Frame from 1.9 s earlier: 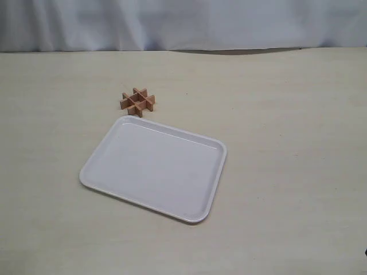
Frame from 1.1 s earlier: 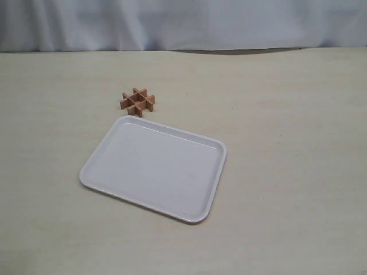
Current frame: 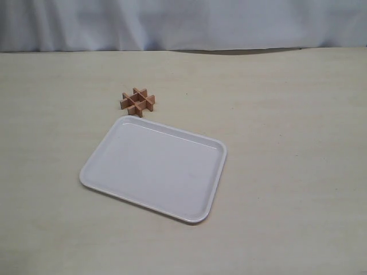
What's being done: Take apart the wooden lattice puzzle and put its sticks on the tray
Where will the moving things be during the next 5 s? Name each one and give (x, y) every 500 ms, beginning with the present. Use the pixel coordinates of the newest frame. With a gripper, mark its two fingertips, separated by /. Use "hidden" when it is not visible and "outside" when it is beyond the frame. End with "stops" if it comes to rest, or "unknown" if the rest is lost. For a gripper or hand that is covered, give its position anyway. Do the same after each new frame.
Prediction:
notched wooden stick: (143, 99) (143, 99) (143, 99) (143, 99) (143, 99) (143, 99) (143, 99) (143, 99) (141, 91) (137, 83) (129, 122)
robot's right gripper: outside (325, 8)/(327, 9) (232, 120)/(234, 119) (188, 94)/(190, 93) (140, 85)/(150, 81) (150, 105)/(161, 97) (144, 108)/(155, 100) (148, 109)/(151, 107) (149, 101)/(151, 100) (143, 101)/(145, 99) (127, 176)/(130, 174)

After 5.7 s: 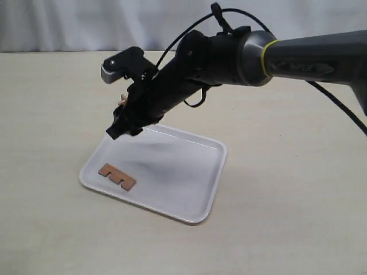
notched wooden stick: (131, 106) (131, 106) (131, 106) (131, 106) (132, 97) (105, 104) (117, 142) (126, 153) stops
robot's right gripper: (115, 132)/(132, 118) (128, 110)/(142, 101) (130, 110)/(144, 101) (134, 112)/(144, 105) (138, 105)/(140, 103) (120, 91)/(123, 90) (125, 147)/(128, 146) (128, 152)/(141, 147) (126, 98)/(155, 88) (120, 89)/(150, 76) (122, 92)/(149, 75)

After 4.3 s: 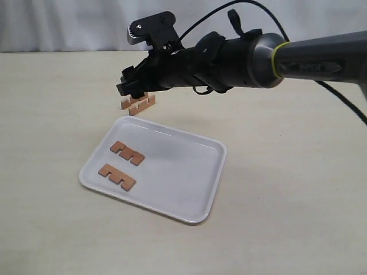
notched wooden stick: (117, 177) (117, 177) (117, 177) (117, 177) (115, 167) (115, 162) stops
notched wooden stick: (127, 153) (127, 153) (127, 153) (127, 153) (127, 145) (129, 140) stops
light notched wooden stick: (134, 100) (134, 100) hidden hidden (132, 99) hidden hidden hidden hidden hidden (159, 84)
white rectangular tray: (154, 168) (154, 168) (154, 168) (154, 168) (153, 164) (154, 161) stops
robot's right gripper: (123, 84)/(155, 71) (112, 95)/(141, 81) (130, 104)/(159, 84) (127, 114)/(160, 92) (128, 111)/(151, 100) (138, 95)/(140, 94) (118, 95)/(141, 85) (129, 98)/(143, 95) (139, 95)/(141, 95) (107, 85)/(133, 78) (120, 90)/(144, 84)

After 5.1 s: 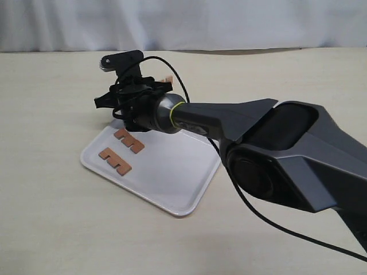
light notched wooden stick: hidden hidden hidden (99, 101) (124, 116) (149, 131) (154, 133) stops
robot's right gripper: (122, 91)/(144, 86) (136, 92)/(139, 92) (94, 76)/(97, 74) (104, 106)/(107, 104) (146, 130)/(149, 128) (138, 126)/(163, 114) (121, 88)/(150, 77) (125, 86)/(148, 83) (129, 98)/(147, 87) (165, 70)/(181, 56) (149, 81)/(177, 64)

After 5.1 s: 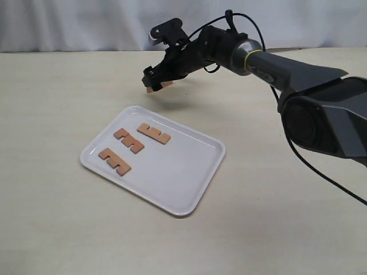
light notched wooden stick: (159, 84) (159, 85) (159, 86) (156, 100) (150, 124) (145, 148) (153, 175) (167, 159) stops
robot's right gripper: (146, 82)/(175, 65) (145, 88)/(175, 72) (147, 92)/(174, 72) (159, 90)/(160, 88) (157, 97)/(158, 96) (149, 131)/(151, 130) (145, 175)/(157, 168) (195, 142)/(202, 134) (267, 125)/(269, 124) outside outside

